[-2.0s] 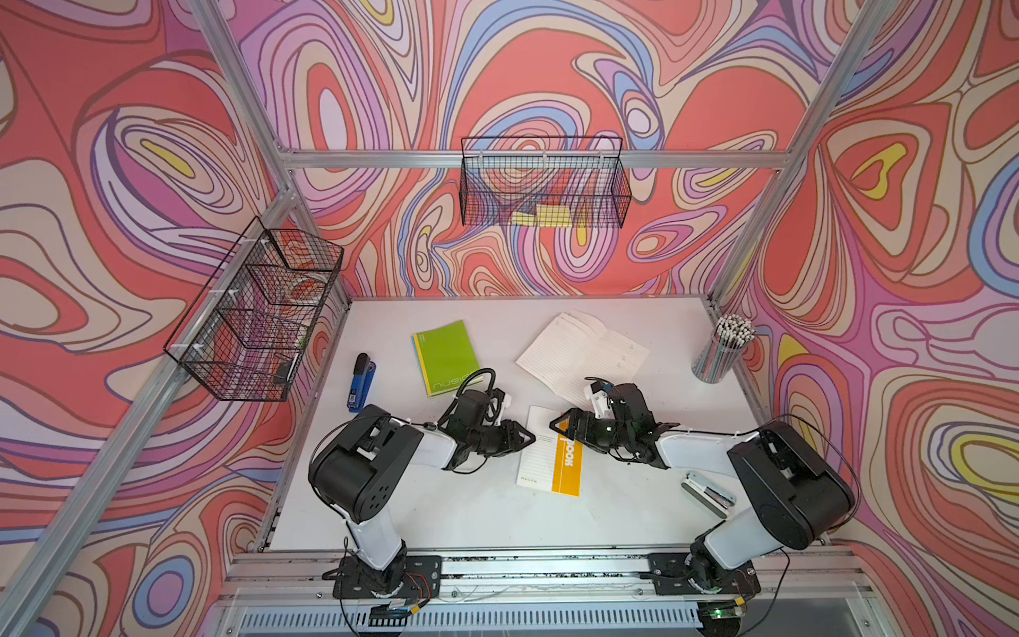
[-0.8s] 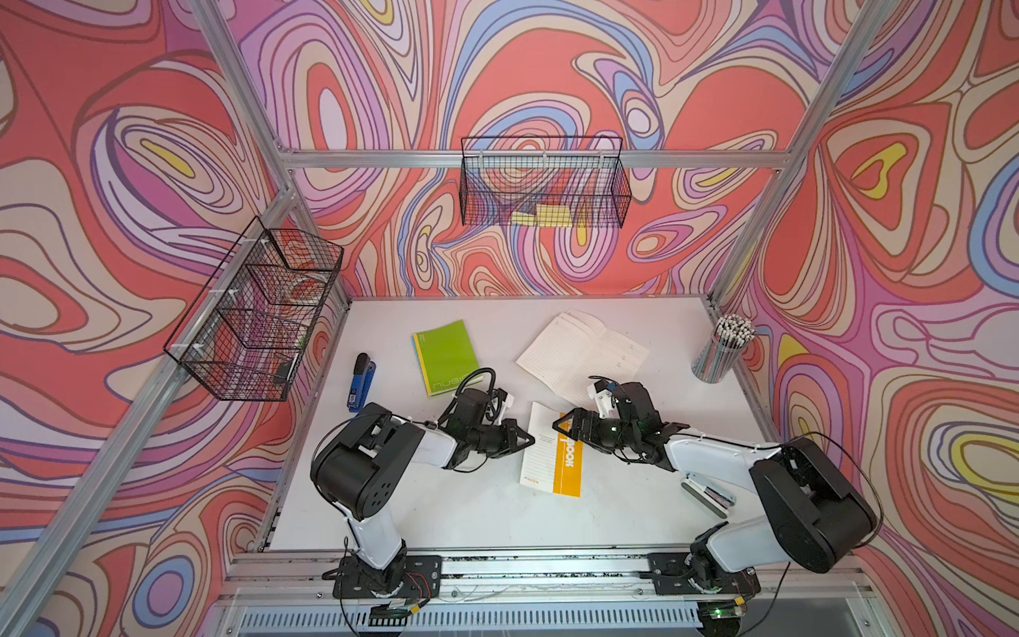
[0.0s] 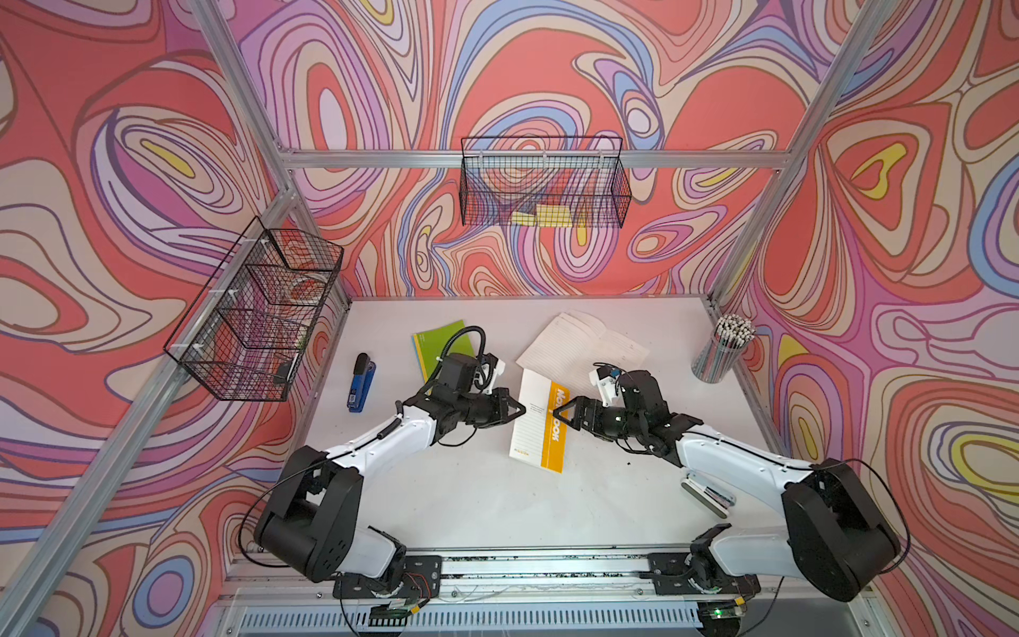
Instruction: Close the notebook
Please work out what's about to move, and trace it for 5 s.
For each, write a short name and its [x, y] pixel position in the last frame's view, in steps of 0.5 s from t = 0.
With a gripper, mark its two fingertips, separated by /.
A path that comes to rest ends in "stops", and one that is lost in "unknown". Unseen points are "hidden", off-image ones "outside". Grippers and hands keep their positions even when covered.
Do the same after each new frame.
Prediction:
white and orange notebook: [540, 420] [506, 382] [481, 349] [463, 339] [455, 337] [453, 345] [451, 352] stops
robot's left gripper: [523, 411]/[524, 411] [487, 376]/[488, 376] [461, 345]/[462, 344] [444, 335]/[445, 334] [437, 330]/[437, 330] [436, 341]/[436, 341] [433, 351]/[433, 350] [431, 356]/[432, 355] [429, 355]/[429, 354] [425, 358]/[429, 354] [420, 359]/[427, 353]
robot's right gripper: [554, 413]/[578, 422] [554, 415]/[578, 425] [554, 416]/[578, 426] [554, 397]/[577, 407] [538, 376]/[560, 386] [533, 371]/[554, 381] [533, 371]/[553, 381] [533, 372]/[553, 383] [532, 374]/[552, 385] stops

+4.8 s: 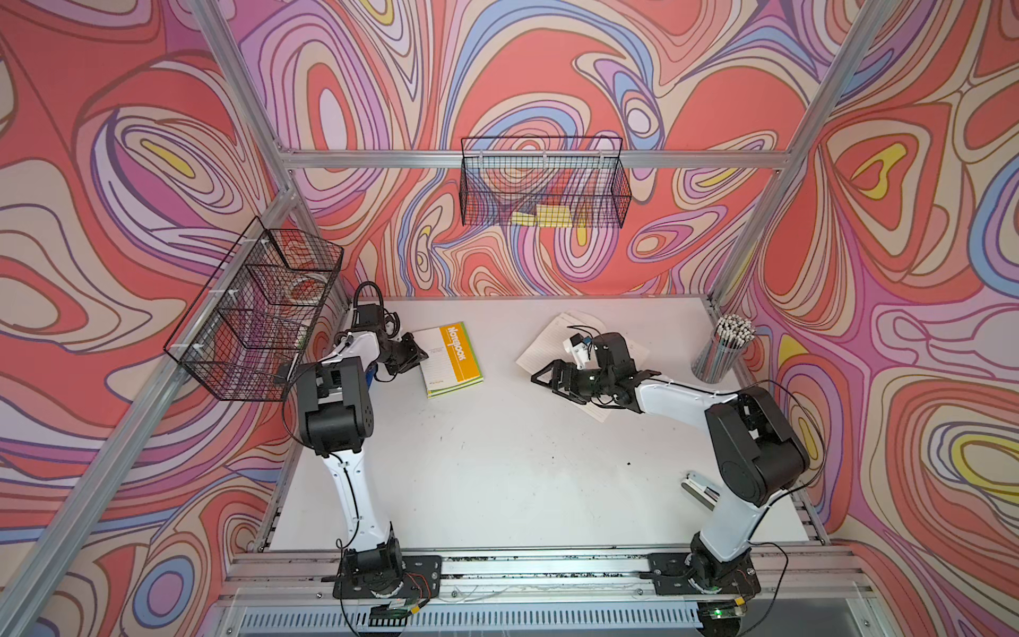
robot's left gripper: [422, 360]/[428, 356] [412, 350]/[421, 343] [460, 373]/[470, 367] [501, 391]/[511, 385] [515, 392]/[525, 386] [528, 390]/[537, 383] [533, 387]/[542, 380] [538, 378]/[547, 371] [540, 377]/[542, 375] [538, 380]/[539, 380] [529, 384]/[529, 384]
robot's right gripper: [532, 378]/[553, 389] [540, 376]/[560, 386] [558, 392]/[579, 403] [582, 383]/[601, 397] [596, 382]/[614, 399] stops

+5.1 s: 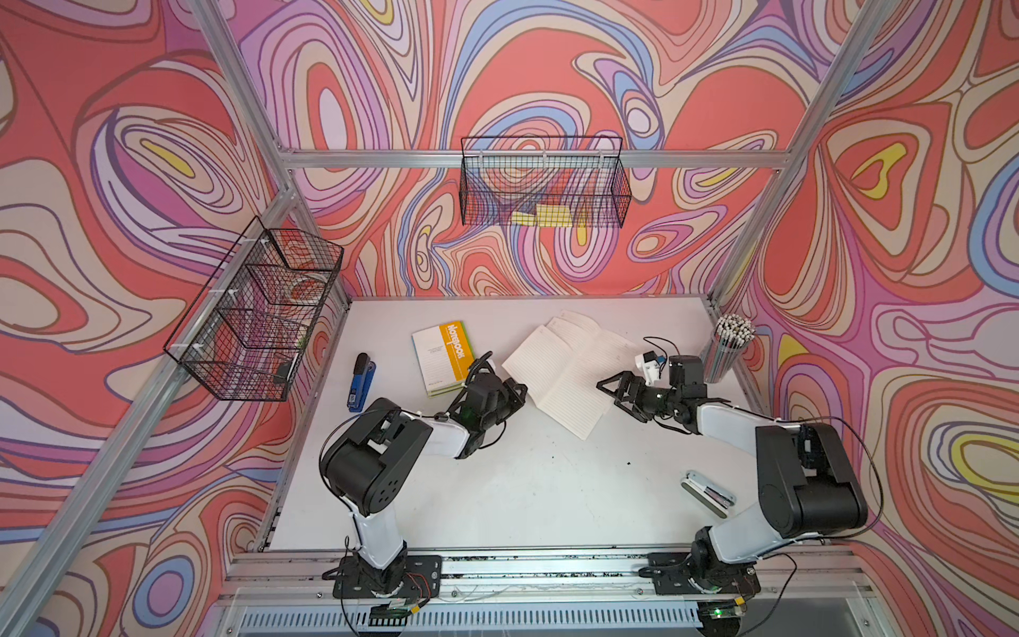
white and orange notebook: [565, 379] [535, 390] [510, 405] [515, 426] [521, 433] [525, 434] [530, 438] stops
robot's left gripper: [526, 388]/[527, 388] [504, 400]/[505, 400] [479, 418]/[479, 418] [479, 443]/[479, 443] [482, 450]/[483, 450] [485, 450]/[486, 450] [497, 455]/[498, 455] [511, 466]/[516, 468] [522, 479]/[527, 481] stops
robot's right gripper: [598, 385]/[615, 402] [597, 396]/[615, 412] [568, 413]/[589, 428] [549, 415]/[570, 429] [545, 418]/[567, 432] [543, 421]/[564, 434] [539, 417]/[561, 428] [541, 418]/[563, 429] [546, 416]/[569, 426] [552, 408]/[576, 416] [543, 404]/[567, 415]

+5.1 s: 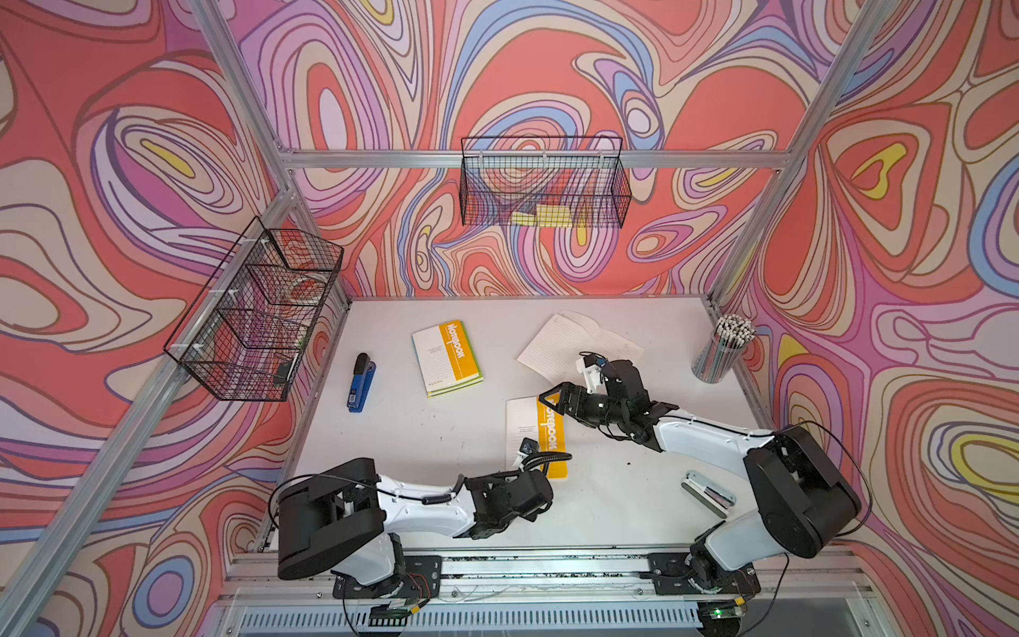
white and orange notebook: [537, 440] [537, 441] [537, 441] [537, 441] [537, 441] [537, 441] [537, 441] [533, 431] [528, 418] [511, 395] [474, 357]
robot's left gripper: [527, 481]/[534, 485] [530, 480]/[537, 483] [536, 468]/[545, 472] [502, 458]/[515, 459] [500, 447]/[509, 445] [505, 445]/[514, 442] [511, 444]/[514, 442] [515, 440]/[516, 440] [511, 423]/[511, 423] [489, 379]/[489, 379] [450, 347]/[451, 347]
robot's right gripper: [540, 398]/[562, 408] [533, 402]/[554, 415] [537, 414]/[557, 427] [537, 415]/[557, 428] [537, 416]/[558, 429] [538, 417]/[558, 429] [538, 417]/[559, 429] [538, 418]/[559, 430] [544, 415]/[567, 425] [547, 420]/[571, 429] [547, 423]/[571, 433]

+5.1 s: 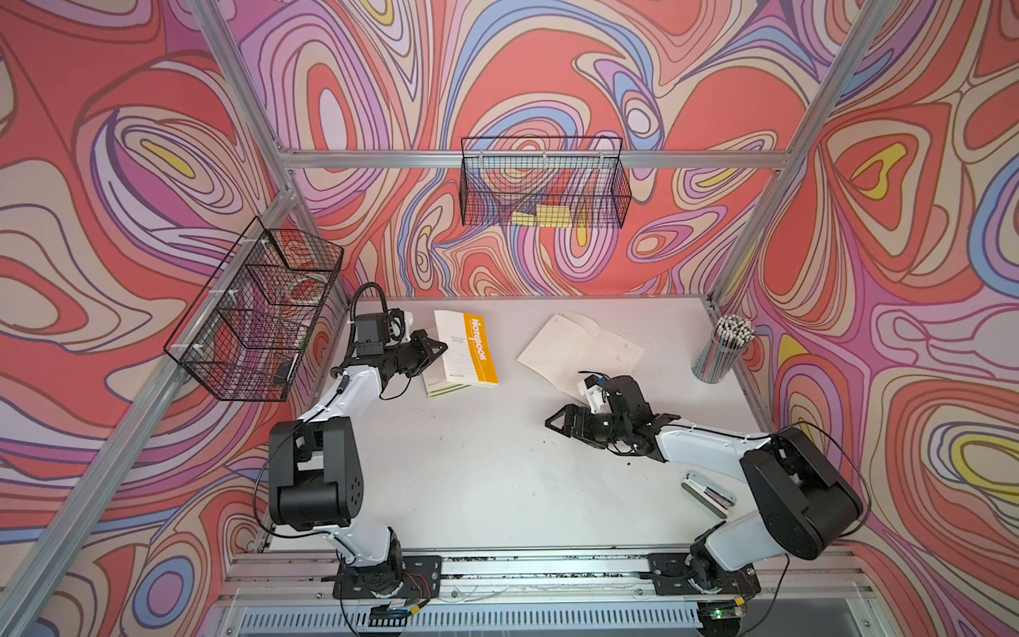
white and orange notebook: [466, 349] [459, 338] [452, 341] [450, 350] stops
robot's left gripper: [446, 347]/[447, 346] [439, 336]/[440, 335] [432, 339]/[432, 339] [429, 347]/[429, 346] [426, 351]/[426, 351] [424, 356]/[426, 354] [421, 361]/[426, 356] [417, 367]/[423, 362] [407, 363]/[417, 357] [412, 352]/[439, 339] [441, 358]/[466, 345]
robot's right gripper: [546, 423]/[570, 433] [544, 416]/[567, 427] [533, 387]/[556, 395] [521, 372]/[542, 381] [522, 373]/[542, 382] [523, 374]/[543, 384] [525, 375]/[545, 385] [526, 376]/[546, 387] [526, 378]/[546, 388] [527, 377]/[547, 388] [536, 376]/[556, 386]

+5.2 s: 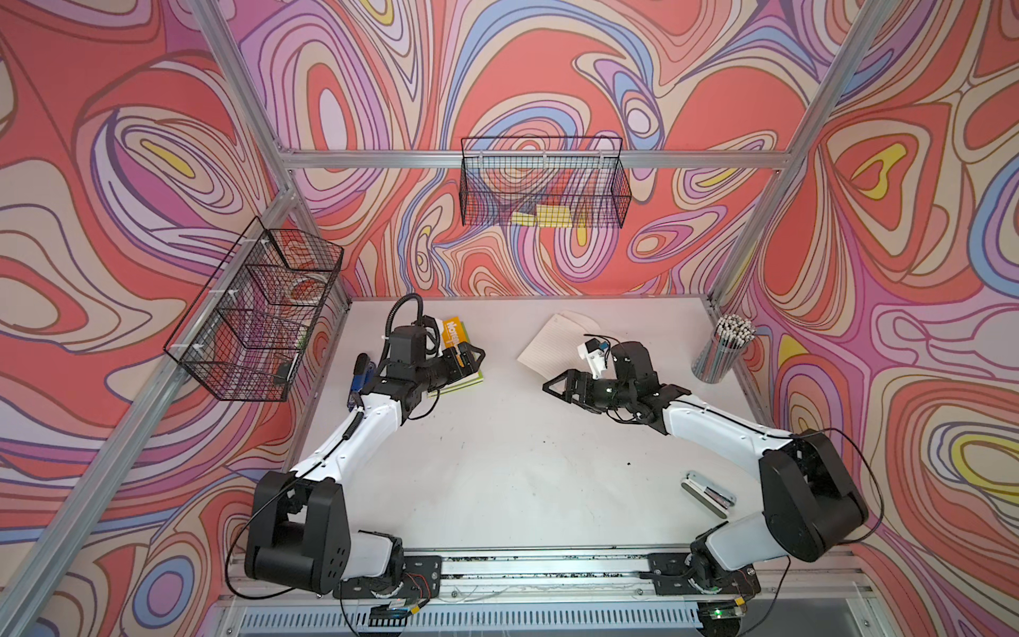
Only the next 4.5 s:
robot's left gripper: [459, 365]/[483, 353] [495, 388]/[519, 378] [511, 388]/[533, 378] [523, 382]/[541, 370] [528, 381]/[544, 369] [531, 378]/[542, 368] [535, 375]/[543, 368] [540, 372]/[542, 371] [543, 370]/[543, 370] [535, 367]/[535, 367]
robot's right gripper: [544, 387]/[565, 396] [586, 391]/[608, 405] [588, 378]/[608, 393] [594, 376]/[612, 393] [592, 377]/[609, 393] [592, 377]/[609, 394] [592, 377]/[608, 394] [591, 377]/[608, 394] [591, 377]/[608, 394] [598, 374]/[615, 390]

